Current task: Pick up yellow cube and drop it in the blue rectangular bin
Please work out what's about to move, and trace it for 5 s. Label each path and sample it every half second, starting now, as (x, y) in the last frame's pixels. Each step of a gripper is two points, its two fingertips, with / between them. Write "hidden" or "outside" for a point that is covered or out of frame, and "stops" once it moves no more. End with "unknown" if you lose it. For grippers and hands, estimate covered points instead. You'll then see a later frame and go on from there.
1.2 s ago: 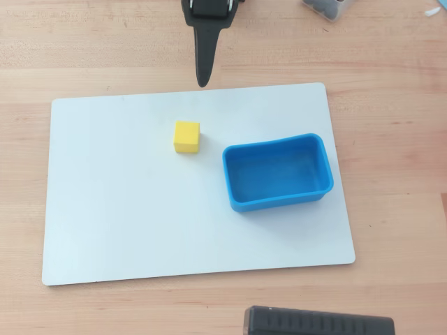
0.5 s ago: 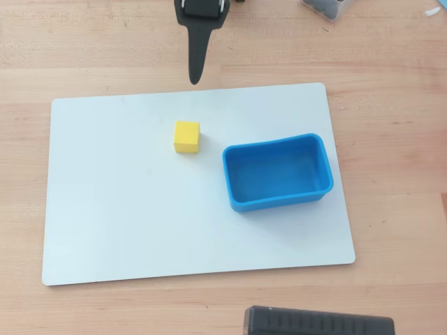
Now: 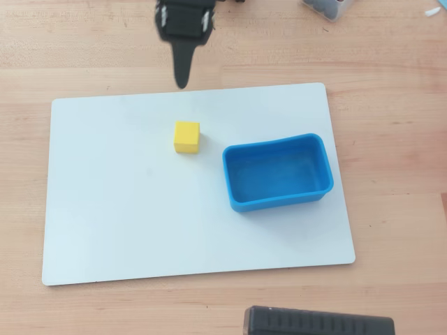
yellow cube: (186, 137) (186, 137) (186, 137) (187, 136) (187, 136) (182, 132) (223, 133) (274, 144) (285, 157) (294, 177) (296, 181)
gripper: (183, 88)/(183, 88) (185, 110)/(185, 110) (188, 120)/(188, 136) (190, 122)/(190, 144) (189, 132)/(189, 149) (183, 133)/(182, 146) (221, 133)/(222, 146) (280, 143)/(285, 155) (287, 160)/(293, 172) (286, 159)/(295, 176) (252, 123)/(252, 125)

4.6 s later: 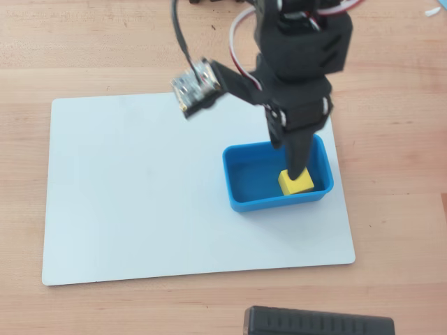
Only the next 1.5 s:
gripper: (283, 154)/(291, 172) (243, 114)/(243, 114) (217, 93)/(217, 93) (209, 88)/(209, 88)

